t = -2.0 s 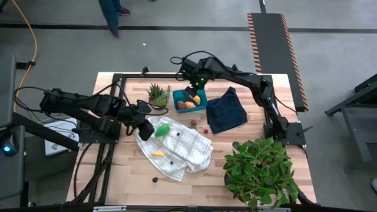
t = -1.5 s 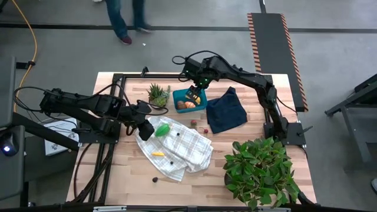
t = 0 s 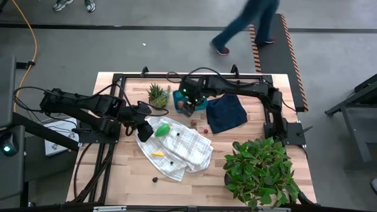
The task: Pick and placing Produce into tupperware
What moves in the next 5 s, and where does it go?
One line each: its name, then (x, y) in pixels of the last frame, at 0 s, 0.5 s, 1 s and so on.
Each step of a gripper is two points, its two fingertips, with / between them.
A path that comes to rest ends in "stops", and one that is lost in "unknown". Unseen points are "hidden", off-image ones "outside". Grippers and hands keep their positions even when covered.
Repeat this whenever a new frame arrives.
robot's right gripper: (186, 109)/(191, 102) (203, 122)/(209, 117) (205, 130)/(210, 125) (206, 131)/(211, 126) (203, 133)/(208, 127) stops

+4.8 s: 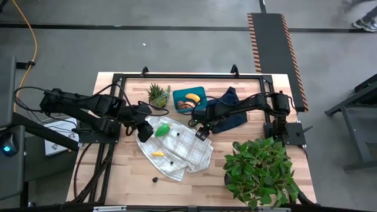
robot's right gripper: (203, 133)/(207, 128) (203, 133)/(207, 128) (203, 133)/(207, 129) (203, 132)/(207, 127) (204, 133)/(208, 128) (205, 132)/(207, 129) (205, 133)/(207, 131) (203, 130)/(205, 128) (198, 121)/(200, 119) (195, 118)/(196, 115) (190, 110)/(191, 108)

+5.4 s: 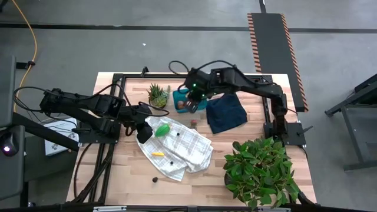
robot's right gripper: (189, 98)/(190, 95) (192, 83)/(194, 81) (188, 72)/(190, 70) (184, 82)/(186, 80) (184, 92)/(186, 91) (187, 98)/(188, 96) (186, 99)/(188, 97) (186, 99)/(189, 97) (188, 100)/(190, 97) (185, 95)/(188, 92) (183, 99)/(186, 96)

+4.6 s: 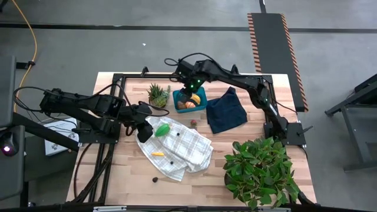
robot's right gripper: (184, 97)/(186, 93) (184, 100)/(187, 96) (189, 97)/(192, 93) (190, 102)/(193, 97) (189, 111)/(192, 106) (183, 112)/(184, 106) (181, 124)/(182, 119) (190, 123)/(194, 120) (193, 119)/(196, 117) stops

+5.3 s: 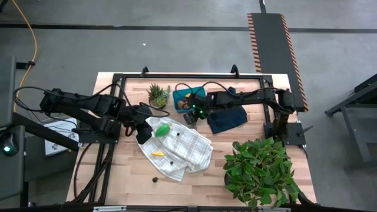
green toy vegetable: (163, 130) (163, 130) (163, 130) (163, 130) (163, 130) (163, 130) (163, 130) (163, 130) (163, 130) (168, 127) (174, 122)
robot's left gripper: (151, 129)/(152, 130) (151, 127)/(151, 129) (155, 122)/(156, 132) (157, 124)/(161, 133) (159, 123)/(163, 132) (159, 125)/(164, 133) (159, 126)/(163, 135) (159, 126)/(163, 134) (160, 128)/(163, 134) (162, 129)/(165, 135) (172, 125)/(175, 132)
robot's right gripper: (189, 119)/(196, 116) (192, 119)/(198, 115) (203, 125)/(208, 120) (211, 124)/(216, 118) (214, 123)/(218, 116) (215, 121)/(220, 114) (215, 121)/(220, 114) (215, 121)/(220, 114) (215, 121)/(220, 114) (215, 120)/(221, 114) (217, 111)/(223, 106)

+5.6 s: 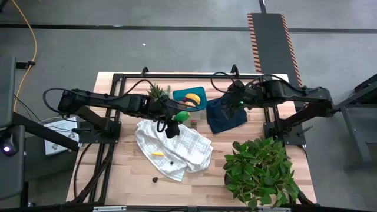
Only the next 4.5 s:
green toy vegetable: (181, 117) (180, 107) (179, 95) (181, 89) (186, 93) (188, 96) (188, 96) stops
robot's left gripper: (179, 114)/(182, 122) (177, 104)/(180, 112) (176, 92)/(178, 100) (179, 84)/(180, 92) (185, 91)/(186, 98) (187, 94)/(188, 101) (184, 94)/(186, 100) (185, 94)/(186, 100) (184, 94)/(186, 101) (181, 91)/(182, 98)
robot's right gripper: (224, 103)/(230, 98) (227, 115)/(231, 107) (227, 116)/(231, 108) (224, 108)/(229, 102) stops

